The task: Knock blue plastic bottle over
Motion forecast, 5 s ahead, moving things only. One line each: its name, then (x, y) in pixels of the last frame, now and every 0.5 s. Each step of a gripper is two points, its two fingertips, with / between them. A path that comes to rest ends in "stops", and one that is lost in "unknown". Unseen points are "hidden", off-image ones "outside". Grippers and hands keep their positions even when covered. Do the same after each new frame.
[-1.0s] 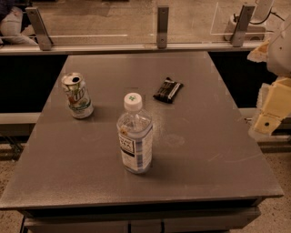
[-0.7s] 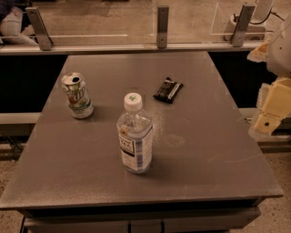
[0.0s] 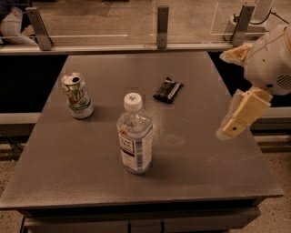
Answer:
clear plastic bottle with blue and white label: (135, 136) (135, 136) (135, 136) (135, 136) (135, 136) (135, 136) (135, 136) (135, 137) (133, 138) (144, 99) (155, 61)
robot gripper with yellow fingers: (220, 136)/(221, 56) (181, 145)/(181, 66) (154, 158)/(149, 78) (144, 165)/(135, 86) (140, 165)/(129, 87) (144, 167)/(133, 94) (147, 169)/(138, 100) (137, 153)/(135, 112) (135, 151)/(133, 114) (142, 116)/(141, 77) (149, 82)/(148, 40)

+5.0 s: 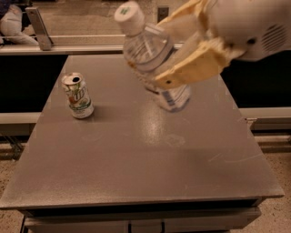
clear plastic bottle with blue and white label: (155, 61) (162, 84) (169, 108) (169, 129) (156, 144) (144, 153) (134, 148) (131, 150) (128, 161) (129, 159) (129, 159)
robot gripper with yellow fingers: (149, 82)/(148, 40) (156, 102)/(152, 64) (163, 121)/(156, 88) (164, 139)/(155, 110) (151, 154)/(143, 127) (139, 163)/(132, 138) (128, 160)/(121, 136) (123, 163)/(119, 138) (115, 177)/(115, 151) (110, 192)/(118, 136) (136, 183)/(139, 132)

